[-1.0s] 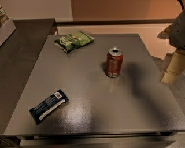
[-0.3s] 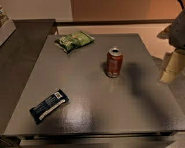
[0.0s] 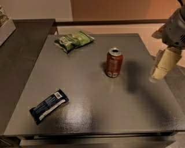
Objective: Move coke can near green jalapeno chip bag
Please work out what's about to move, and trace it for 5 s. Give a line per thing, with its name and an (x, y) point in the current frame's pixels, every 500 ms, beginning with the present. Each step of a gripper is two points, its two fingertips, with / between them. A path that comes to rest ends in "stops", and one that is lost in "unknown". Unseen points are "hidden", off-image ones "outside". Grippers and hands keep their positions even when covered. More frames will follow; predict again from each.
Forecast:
red coke can: (114, 62) (114, 62) (114, 62) (114, 62) (114, 62) (114, 62) (114, 62) (113, 60) (110, 52) (106, 45) (102, 39)
robot gripper with beige fingers: (153, 80)/(153, 36) (143, 77)/(147, 36) (125, 71)/(135, 36) (119, 71)/(130, 38) (113, 70)/(125, 40) (111, 70)/(121, 42) (109, 67)/(117, 47) (108, 61)/(113, 48) (105, 53)/(110, 40) (101, 46)/(106, 34) (97, 39)/(102, 28)

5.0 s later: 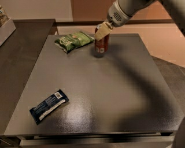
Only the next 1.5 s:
red coke can: (102, 39) (97, 38) (92, 38) (90, 40)
robot gripper with beige fingers: (97, 39)/(102, 28) (91, 38)/(96, 27) (86, 37)/(91, 28) (85, 38)/(90, 29)

